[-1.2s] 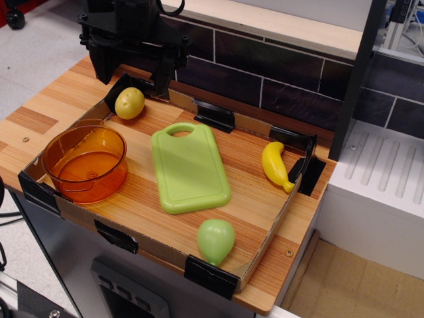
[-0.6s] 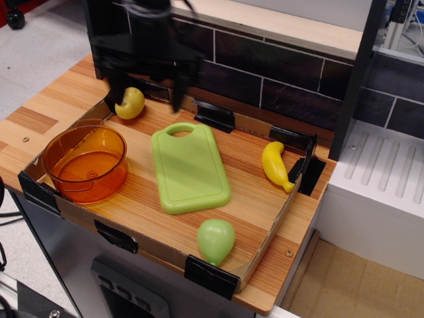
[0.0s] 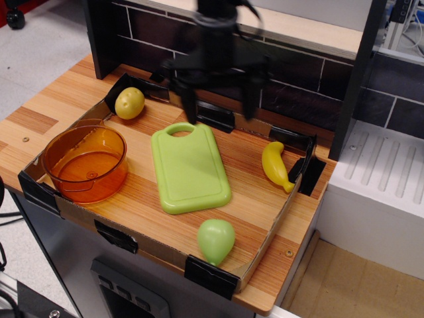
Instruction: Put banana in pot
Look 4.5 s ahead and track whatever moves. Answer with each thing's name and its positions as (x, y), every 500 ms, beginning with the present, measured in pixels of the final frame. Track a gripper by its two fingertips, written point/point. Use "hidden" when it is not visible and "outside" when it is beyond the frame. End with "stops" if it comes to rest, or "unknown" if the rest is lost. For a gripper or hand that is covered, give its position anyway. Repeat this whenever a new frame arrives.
yellow toy banana: (276, 166) (276, 166) (276, 166) (276, 166) (246, 150) (210, 129) (174, 108) (121, 127) (87, 146) (81, 161)
black robot gripper: (192, 123)/(249, 119) (238, 153)/(293, 150) (242, 164)/(295, 163) (250, 170)/(293, 172) (224, 155)/(262, 156) (189, 136)/(224, 133) (154, 117)/(186, 111) (103, 134)/(134, 131) (64, 146)/(103, 145) (48, 148)/(104, 148)

